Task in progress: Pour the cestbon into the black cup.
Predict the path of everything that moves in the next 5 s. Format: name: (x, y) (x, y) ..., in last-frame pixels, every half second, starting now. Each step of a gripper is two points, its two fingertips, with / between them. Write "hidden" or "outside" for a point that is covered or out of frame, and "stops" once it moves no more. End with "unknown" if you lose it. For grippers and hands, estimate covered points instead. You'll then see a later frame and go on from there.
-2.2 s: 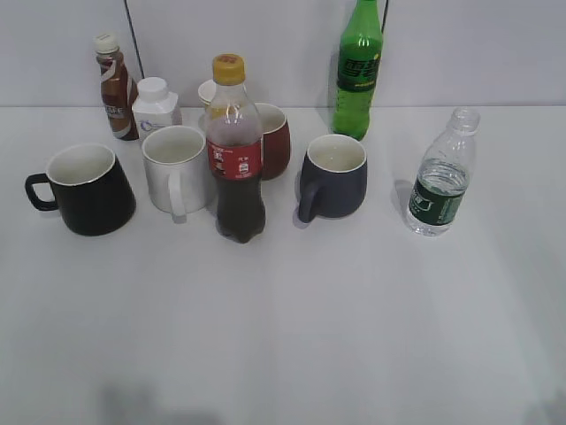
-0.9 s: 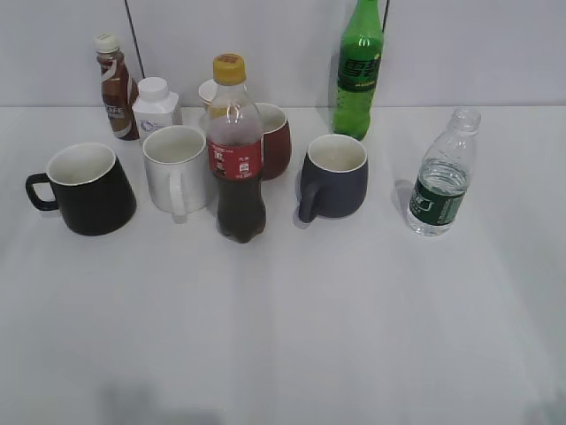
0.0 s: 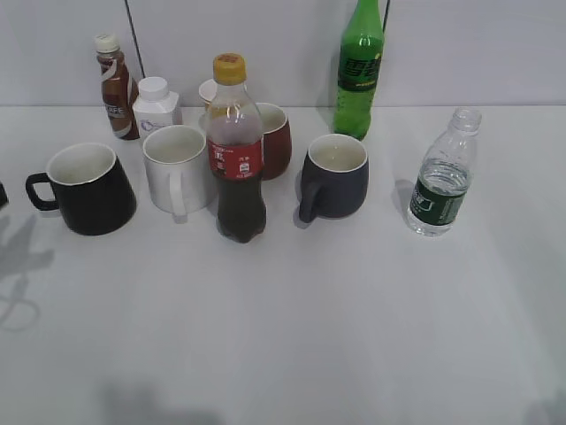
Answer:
black mug: (86, 189) (86, 189) (86, 189) (86, 189) (83, 191) (80, 194) (76, 193) (71, 186) (78, 186) (149, 227) (220, 269)
clear water bottle with green label: (443, 174) (443, 174) (443, 174) (443, 174) (443, 174) (443, 174) (444, 174) (445, 174) (442, 171) (416, 158) (369, 161)
robot's left gripper: outside outside/(24, 217) (10, 200)/(42, 199) (27, 191)/(51, 190) (41, 184)/(45, 184) (23, 171)/(27, 171) (29, 175)/(33, 176) (20, 170)/(24, 170) (17, 156)/(21, 157) (103, 190)/(106, 191) (197, 221)/(201, 223)
robot's right gripper: outside outside outside outside outside outside (504, 194)/(556, 187) (444, 225)/(494, 214) (416, 181)/(454, 169) (398, 175)/(429, 156) (346, 168)/(370, 126)

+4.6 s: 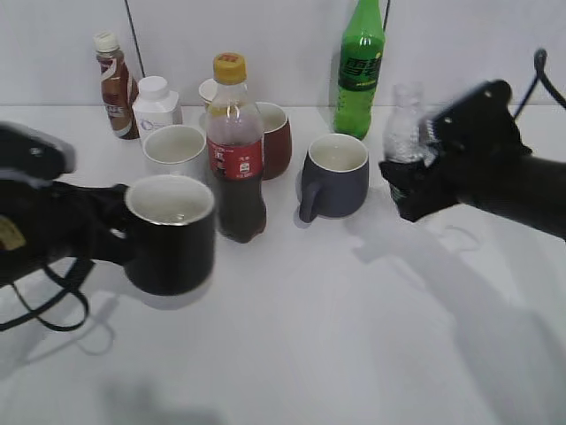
black mug: (164, 235) (234, 278) (262, 285) (264, 280) (264, 280) (265, 278) (217, 216) (109, 183) (49, 176) (73, 190) (77, 197)
clear water bottle with green label: (408, 151) (359, 164) (342, 162) (341, 159) (340, 159) (342, 161) (387, 132) (445, 124) (474, 137) (461, 160) (451, 173)
robot's left gripper: (129, 196)/(133, 198) (209, 229)/(212, 231) (227, 226)/(230, 228) (227, 226)/(231, 228) (227, 226)/(231, 228) (228, 223)/(231, 225) (175, 175)/(179, 176) outside outside (28, 178)/(32, 178) (33, 183)/(37, 183)
robot's right gripper: (385, 164)/(417, 141) (337, 180)/(356, 136) (340, 177)/(345, 129) (345, 167)/(341, 120) (346, 160)/(341, 113) (345, 178)/(342, 131) (352, 149)/(389, 118) (475, 106)/(521, 95) (446, 148)/(485, 140) (439, 164)/(477, 156) (425, 177)/(461, 170)

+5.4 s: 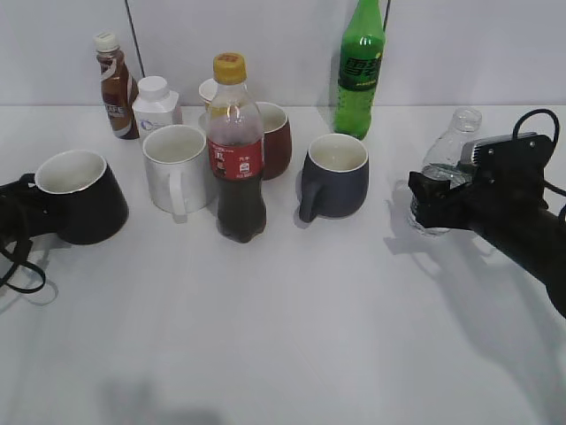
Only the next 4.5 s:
robot's left gripper: (27, 187)/(47, 188) (16, 200)/(42, 202) (6, 223)/(33, 225) outside outside outside stops
robot's right gripper: (414, 179)/(457, 170) (416, 162)/(463, 151) (425, 138)/(475, 127) (473, 67)/(533, 54) outside outside stops

